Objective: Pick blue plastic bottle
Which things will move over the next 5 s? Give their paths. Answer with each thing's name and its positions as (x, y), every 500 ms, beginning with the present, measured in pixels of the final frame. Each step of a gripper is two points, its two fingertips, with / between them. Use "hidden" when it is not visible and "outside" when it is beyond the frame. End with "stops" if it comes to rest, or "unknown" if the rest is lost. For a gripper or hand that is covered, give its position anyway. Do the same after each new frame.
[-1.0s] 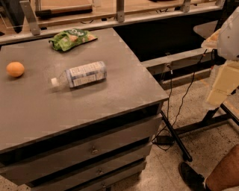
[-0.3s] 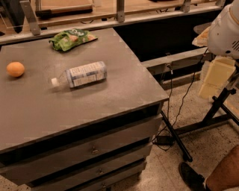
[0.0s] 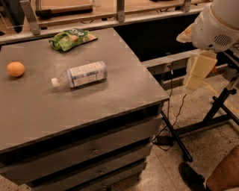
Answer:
robot gripper: (188, 92)/(177, 39) (166, 85)/(156, 38) (147, 82)/(137, 40) (132, 81)/(122, 40) (118, 80)/(106, 41) (114, 80)/(103, 41) (111, 80)/(100, 41) (106, 80)/(94, 43) (98, 79)/(82, 46) (94, 82)/(78, 51) (89, 85)/(80, 62)

